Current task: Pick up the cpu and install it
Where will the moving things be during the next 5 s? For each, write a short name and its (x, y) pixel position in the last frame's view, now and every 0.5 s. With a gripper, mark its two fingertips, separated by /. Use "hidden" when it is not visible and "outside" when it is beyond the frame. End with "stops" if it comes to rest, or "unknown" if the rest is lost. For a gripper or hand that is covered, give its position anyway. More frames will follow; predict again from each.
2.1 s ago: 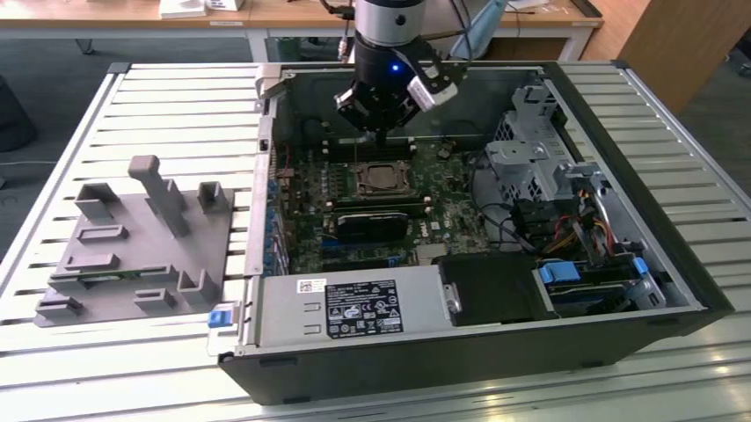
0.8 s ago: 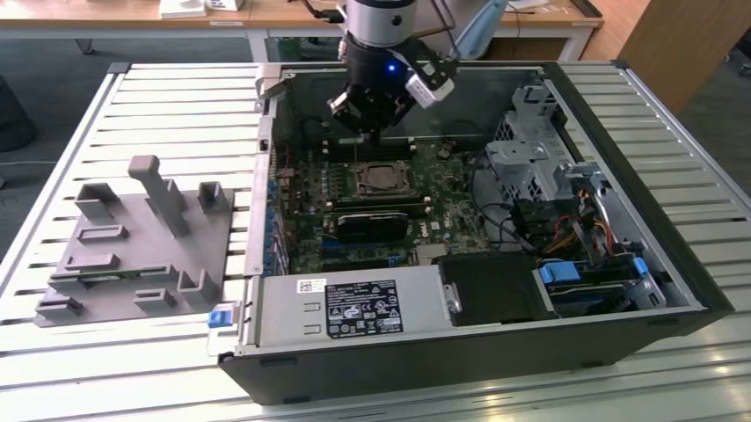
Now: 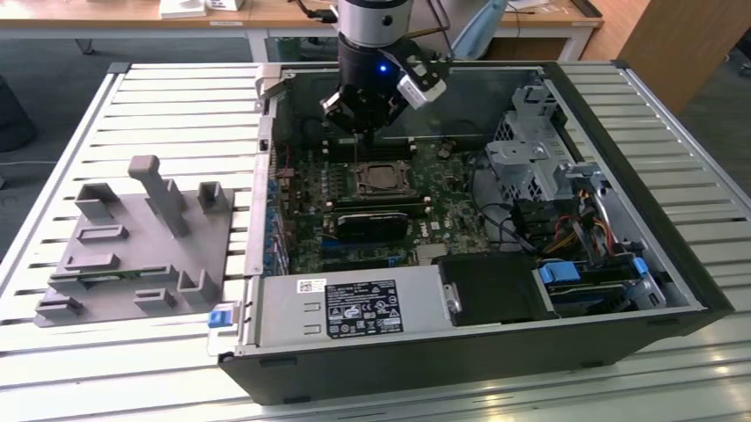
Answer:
gripper: (366, 155)/(365, 155) (364, 155)/(364, 155) (362, 156)/(361, 156) (361, 155)/(361, 155) (357, 155)/(357, 155) (353, 155)/(353, 155) (353, 155)/(353, 155) (352, 152)/(352, 152) stops

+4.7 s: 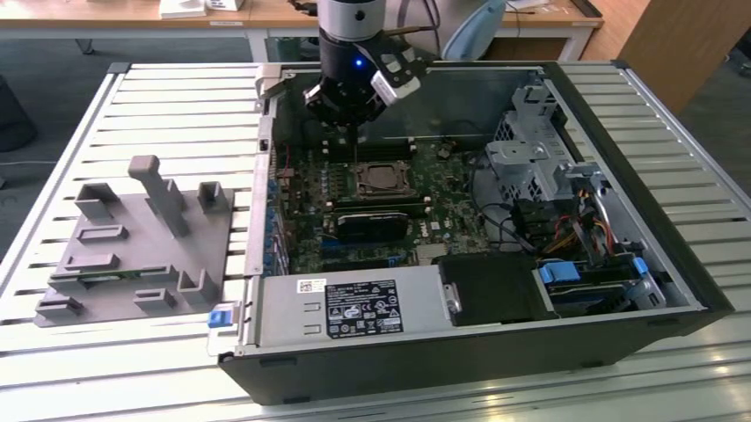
metal CPU socket lever: (356, 150) (356, 150) (361, 151) (372, 152) stops
gripper: (351, 149)/(351, 149) (352, 149)/(351, 149) (355, 149)/(355, 149) (357, 149)/(357, 149) (360, 149)/(360, 149) (361, 150)/(360, 150) (360, 148)/(360, 148) (361, 147)/(361, 147) (365, 150)/(364, 150) (367, 152)/(367, 152) (369, 155)/(368, 155)

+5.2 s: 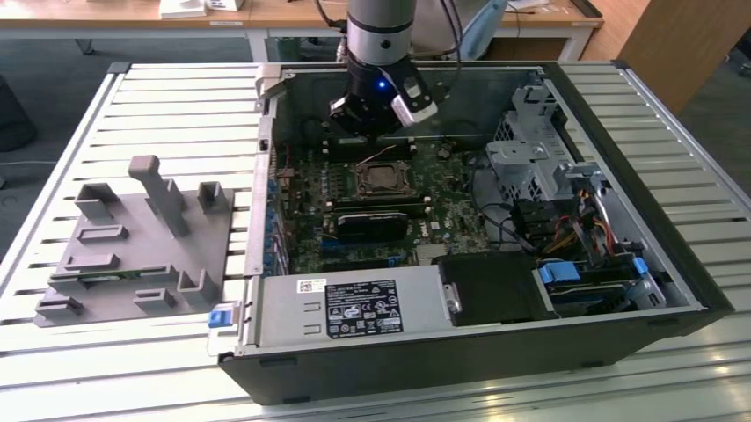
gripper: (371, 156)/(370, 156) (373, 156)/(373, 156) (376, 155)/(376, 156) (380, 156)/(379, 156) (384, 156)/(384, 156) (386, 159)/(386, 159) stops

